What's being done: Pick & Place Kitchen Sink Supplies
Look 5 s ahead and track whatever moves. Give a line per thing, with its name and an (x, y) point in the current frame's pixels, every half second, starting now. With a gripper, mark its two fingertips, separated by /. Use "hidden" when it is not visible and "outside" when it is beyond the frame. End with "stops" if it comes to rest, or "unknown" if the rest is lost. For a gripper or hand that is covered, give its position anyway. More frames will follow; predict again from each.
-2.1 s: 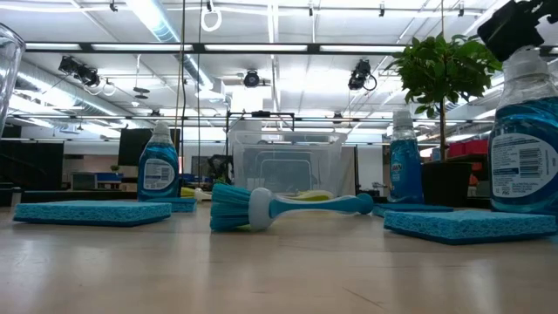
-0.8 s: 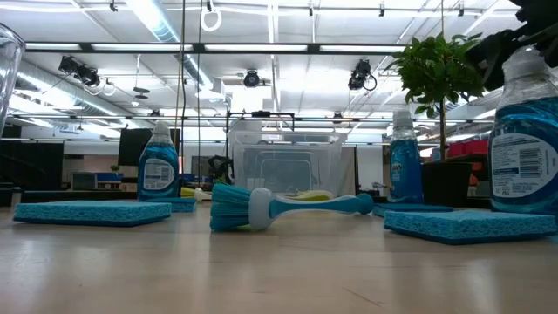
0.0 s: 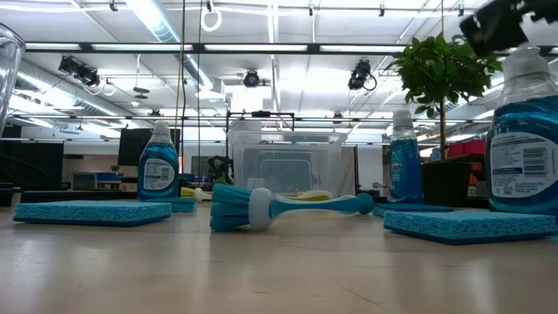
robot's right gripper: outside/(494, 40) outside/(511, 17) outside outside outside outside outside/(521, 25) (526, 32)/(499, 67) (525, 62)/(503, 87) (528, 83)/(513, 100) (539, 81)/(528, 96)

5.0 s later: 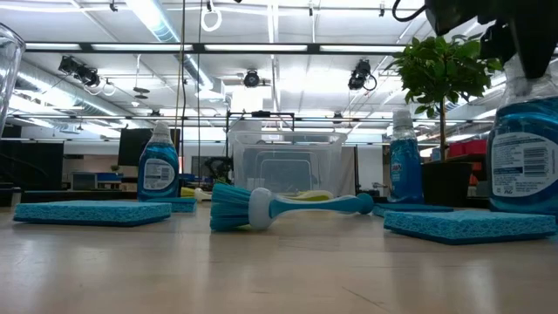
blue dish soap bottle: (527, 140) (528, 134) (533, 96) (517, 37) hidden hidden hidden hidden hidden hidden hidden
robot's right gripper: (539, 81)/(528, 96) (543, 78)/(532, 89) (532, 37)/(516, 49) outside outside outside outside outside outside outside outside

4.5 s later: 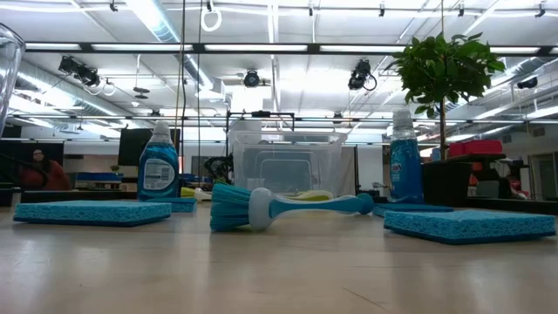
robot's left gripper: outside outside outside outside outside (249, 11)/outside (214, 27)/(213, 11) (210, 25)/(212, 14) (211, 34)/(213, 22) stops
robot's right gripper: outside outside outside outside/(528, 25) (423, 31)/(407, 40) (362, 7)/(361, 19) (353, 39)/(362, 49) (363, 77)/(375, 83) (388, 96)/(406, 103) (383, 94)/(402, 102) (377, 86)/(381, 96)

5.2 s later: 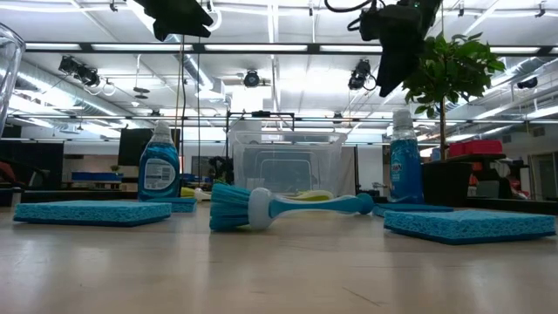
blue dish soap bottle: (405, 161) (405, 161) (405, 161) (405, 161) (405, 161) (405, 161) (405, 161) (405, 161) (404, 161) (399, 153) (380, 121)
robot's right gripper: (378, 85)/(381, 96) (396, 115)/(395, 123) (396, 119)/(397, 125) (398, 121)/(396, 125) (398, 119)/(394, 125) (398, 120)/(389, 123) (403, 120)/(392, 124) (406, 121)/(396, 125) (402, 122)/(398, 124) (400, 120)/(398, 121) (389, 56)/(387, 61)

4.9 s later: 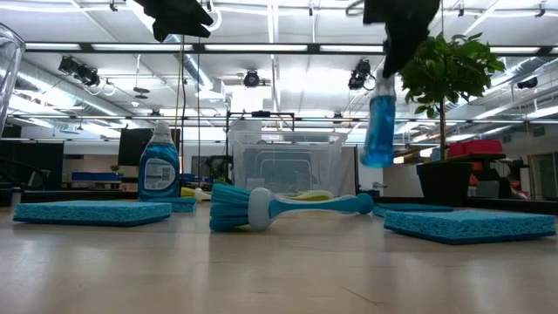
robot's right gripper: (384, 73)/(383, 77) outside outside outside outside outside outside outside outside outside outside

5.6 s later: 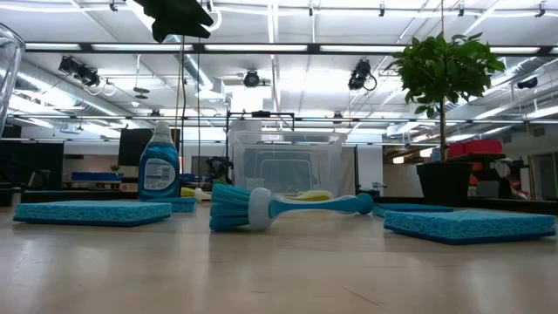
robot's left gripper: (211, 36)/(213, 24) (198, 53)/(202, 42) (189, 69)/(196, 54) (188, 71)/(195, 58) (185, 74)/(191, 62) (177, 82)/(185, 72) (162, 95)/(175, 87) (164, 130)/(177, 125) (156, 141)/(168, 139) (156, 141)/(165, 140) (158, 140)/(164, 140)
robot's right gripper: outside outside outside/(489, 7) outside/(416, 7) (364, 6)/(365, 24) (331, 50)/(333, 65) (358, 72)/(359, 86) (351, 63)/(353, 79) stops

